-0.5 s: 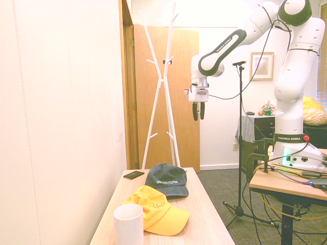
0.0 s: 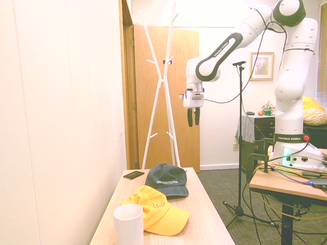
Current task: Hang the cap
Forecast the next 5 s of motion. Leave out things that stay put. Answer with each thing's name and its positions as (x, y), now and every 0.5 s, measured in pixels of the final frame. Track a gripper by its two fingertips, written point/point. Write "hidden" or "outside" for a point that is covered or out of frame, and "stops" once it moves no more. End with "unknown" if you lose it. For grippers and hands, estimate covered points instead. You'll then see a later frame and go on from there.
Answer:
dark baseball cap: (167, 180) (167, 180) (167, 180) (167, 180) (166, 180) (166, 180) (166, 178) (168, 163) (171, 132) (175, 102) (175, 81)
robot gripper: (191, 127)/(197, 125) (181, 141)/(187, 139) (171, 156)/(176, 152) (165, 166)/(171, 161) (164, 167)/(168, 163) (164, 166)/(167, 163) (164, 163)/(166, 161) (166, 146)/(167, 145) (170, 117)/(171, 115) (175, 88)/(175, 86) (175, 67)/(175, 65)

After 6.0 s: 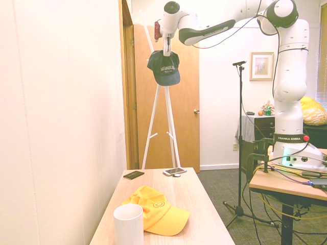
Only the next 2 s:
dark baseball cap: (164, 67) (166, 77) (167, 78) stops
robot gripper: (166, 55)/(166, 53) (167, 64)/(167, 62) (167, 69)/(167, 57) stops

